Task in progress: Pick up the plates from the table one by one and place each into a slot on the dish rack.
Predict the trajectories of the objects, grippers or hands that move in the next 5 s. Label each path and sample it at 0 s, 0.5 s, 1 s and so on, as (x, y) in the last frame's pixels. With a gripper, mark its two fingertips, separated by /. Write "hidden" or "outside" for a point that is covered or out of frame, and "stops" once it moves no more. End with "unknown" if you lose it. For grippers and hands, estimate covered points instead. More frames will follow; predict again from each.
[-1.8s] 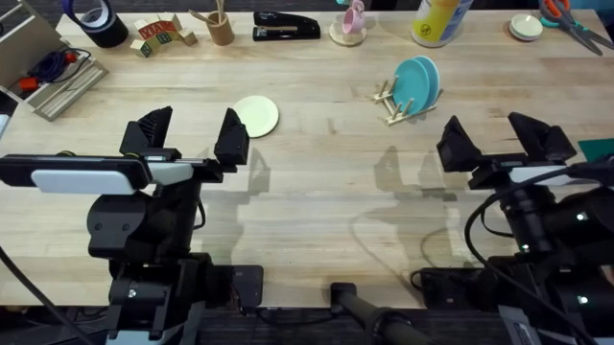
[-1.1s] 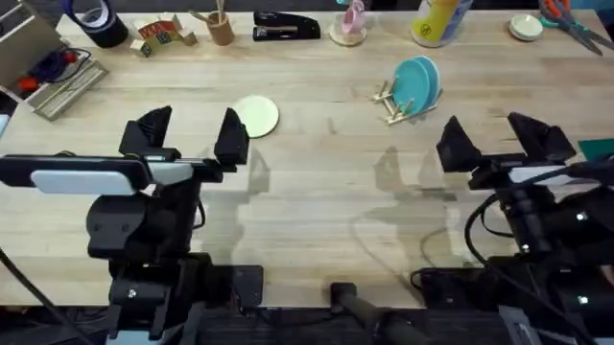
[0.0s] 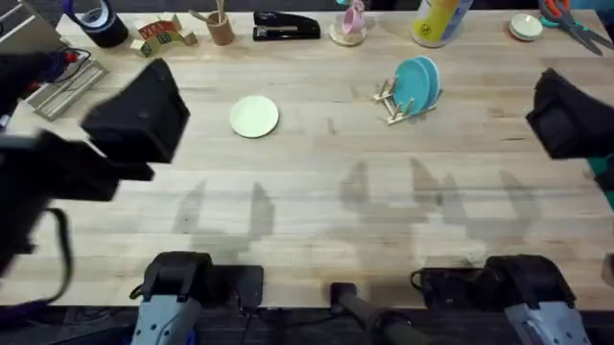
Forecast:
robot's left gripper: (44, 52)/(150, 57) (46, 17)/(150, 20) (103, 27)/(186, 26) (117, 31)/(195, 30) (157, 43)/(157, 43) (171, 33)/(171, 33) (194, 46)/(194, 46) (228, 76)/(228, 76) (237, 89)/(237, 89) (235, 94)/(235, 94) (230, 93)/(230, 93)
robot's right gripper: (555, 73)/outside (543, 55)/outside (516, 42)/(589, 33) (510, 43)/(582, 35) stops

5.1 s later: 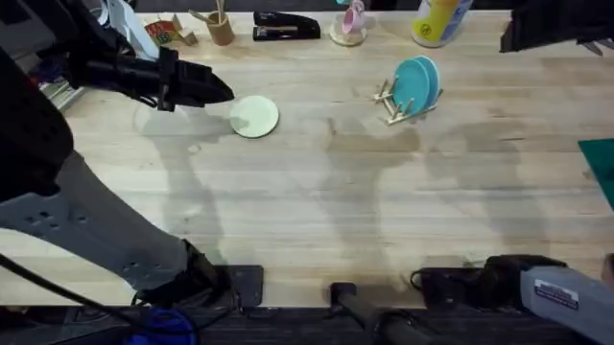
robot's left gripper: (230, 93)/(230, 92) (236, 106)/(236, 106) (241, 115)/(241, 115) (241, 115)/(241, 115) (241, 115)/(241, 115) (237, 111)/(237, 111) (227, 91)/(227, 91) (237, 92)/(237, 92) (238, 100)/(238, 100) (241, 111)/(241, 111) (241, 111)/(241, 111)

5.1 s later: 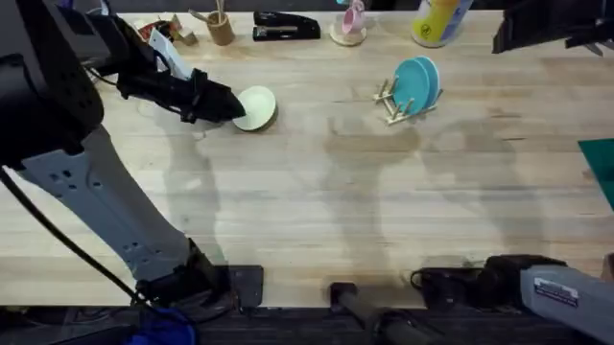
robot's right gripper: (502, 45)/(570, 40) (455, 47)/(503, 52) (377, 53)/(419, 57) (320, 61)/(360, 63) (295, 67)/(334, 73) (277, 72)/(316, 81) (260, 85)/(297, 93) (249, 96)/(285, 105) (247, 91)/(282, 105) (246, 94)/(278, 107) (257, 101)/(268, 104)

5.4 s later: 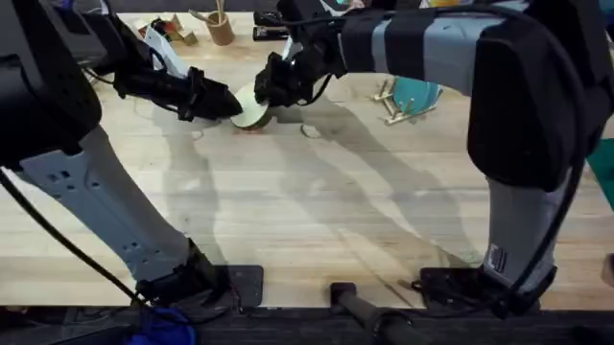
pale yellow plate: (249, 105) (251, 113) (279, 104) (321, 90) (373, 67) (418, 48) (423, 46) (425, 46) (411, 57) (413, 62) (410, 68)
robot's left gripper: (239, 109)/(239, 109) (237, 117)/(237, 117) (214, 101)/(214, 101) (194, 98)/(194, 98) (192, 105)/(192, 105) (156, 107)/(214, 108) stops
robot's right gripper: (263, 101)/(263, 101) (263, 111)/(263, 111) (288, 97)/(288, 97) (327, 78)/(327, 78) (394, 52)/(394, 52) (432, 36)/(432, 36) (443, 36)/(443, 36) (441, 31)/(441, 31) (422, 44)/(423, 44) (424, 50)/(424, 50) (420, 56)/(420, 55)

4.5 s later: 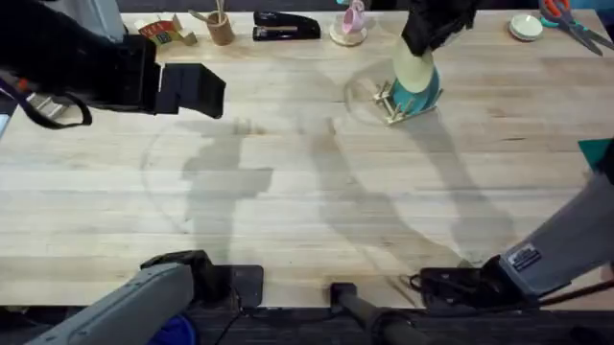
pale yellow plate: (413, 62) (410, 68) (409, 75) (405, 75) (404, 77) (402, 86) (400, 84) (398, 90) stops
robot's right gripper: (424, 50)/(424, 50) (420, 56)/(420, 55) (418, 62)/(418, 62) (414, 63)/(414, 63) (414, 63)/(414, 63) (411, 76)/(411, 75) (409, 72)/(409, 72) (406, 81)/(406, 81) (402, 84)/(410, 80) (401, 73)/(411, 68) (398, 59)/(446, 34)

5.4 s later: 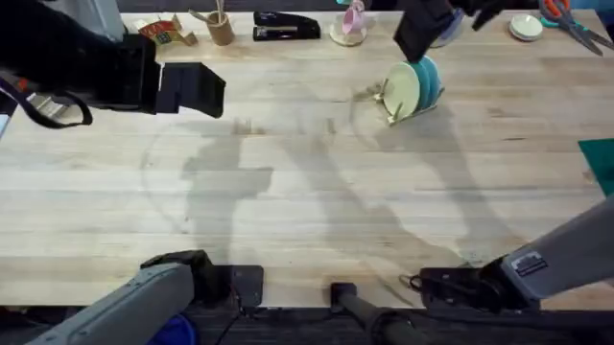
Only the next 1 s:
robot's right gripper: (419, 56)/(475, 25) (430, 42)/(497, 10) (471, 82)/(547, 51)

